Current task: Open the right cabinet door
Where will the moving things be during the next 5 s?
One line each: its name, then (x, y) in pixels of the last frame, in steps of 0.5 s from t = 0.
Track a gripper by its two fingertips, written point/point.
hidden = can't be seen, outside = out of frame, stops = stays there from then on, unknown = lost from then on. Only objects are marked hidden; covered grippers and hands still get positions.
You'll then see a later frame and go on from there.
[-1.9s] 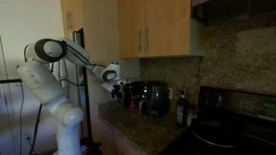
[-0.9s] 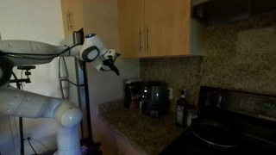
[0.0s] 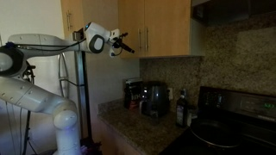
gripper: (134, 51)/(129, 48) (141, 41)/(135, 39) (148, 38)/(141, 36) (148, 34)/(141, 33) (152, 35)/(146, 35) (148, 34)/(146, 35) (148, 35)/(148, 35) (148, 34)/(148, 34) (146, 34)/(146, 34) (144, 34)/(143, 34) (141, 33)/(141, 33)

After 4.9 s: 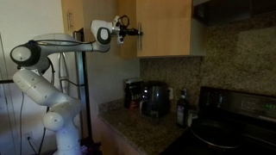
wooden cabinet door with metal handle: (163, 28) (163, 28) (161, 27) (159, 27) stops
gripper: (142, 33)/(142, 33) (142, 33)/(141, 33) (139, 31)/(139, 31) (135, 27)/(135, 27) (133, 24)/(133, 24) (136, 21)/(136, 21) (149, 49)/(151, 52) (138, 82)/(138, 82) (123, 97)/(121, 95) (128, 72)/(123, 74) (136, 44)/(131, 51)

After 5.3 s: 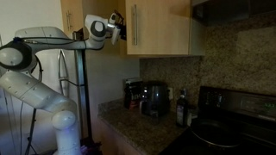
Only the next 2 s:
wooden cabinet door with metal handle: (158, 27) (158, 27) (162, 27) (170, 26) (176, 26)
gripper: (138, 29)/(134, 38) (138, 4)/(137, 16) outside/(141, 1) (145, 15)/(154, 27) (150, 66)/(159, 67)

